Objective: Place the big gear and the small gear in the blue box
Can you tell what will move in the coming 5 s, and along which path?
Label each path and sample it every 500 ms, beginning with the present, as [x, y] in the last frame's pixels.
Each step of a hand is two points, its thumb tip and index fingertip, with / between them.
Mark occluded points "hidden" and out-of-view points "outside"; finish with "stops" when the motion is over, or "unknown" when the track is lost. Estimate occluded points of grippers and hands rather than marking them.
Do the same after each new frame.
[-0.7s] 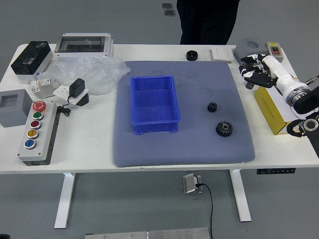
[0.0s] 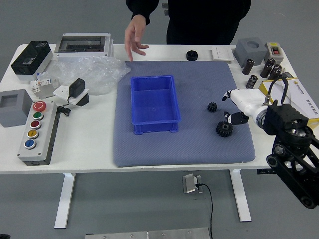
blue plastic box: [155, 105] [156, 105] [157, 106] [158, 107] [160, 107] stops
big black gear: [224, 129] [224, 129] [224, 129] [224, 129] [224, 129] [224, 129] [224, 128] [220, 106] [198, 86] [164, 86] [153, 103]
white and black robot hand: [226, 115]/[223, 100] [226, 119]/[223, 104] [225, 124]/[222, 108] [225, 129]/[222, 113] [225, 133]/[222, 117] [224, 138]/[221, 122] [223, 137]/[221, 122] [218, 115]/[217, 99] [196, 97]/[195, 79] [163, 97]/[161, 79] [153, 101]/[155, 76]

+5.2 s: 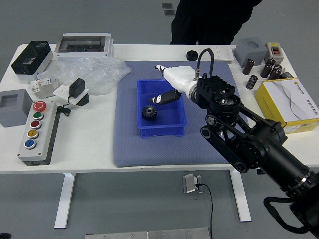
small black gear: hidden [212, 107] [212, 107] [212, 107] [212, 107] [212, 107] [212, 107] [212, 107] [212, 107] [213, 102] [206, 77]
white and black robot hand: [151, 100]/[156, 67] [192, 98]/[199, 73] [207, 107]/[212, 91] [207, 107]/[211, 95] [209, 109]/[212, 99] [210, 111]/[212, 102] [209, 112]/[211, 103] [209, 113]/[210, 104] [209, 111]/[211, 103] [210, 105]/[212, 98] [204, 81]/[205, 72]

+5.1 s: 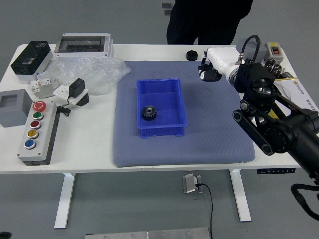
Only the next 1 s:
small black gear: [203, 69] [151, 76] [153, 92]
white and black robot hand: [201, 74]/[203, 65] [151, 82]/[150, 71] [152, 95]/[149, 80]
human hand on the left: outside [162, 2]/[164, 5] [136, 13]/[140, 20]
human hand on the right: outside [252, 37]/[258, 40] [233, 36]/[231, 41]

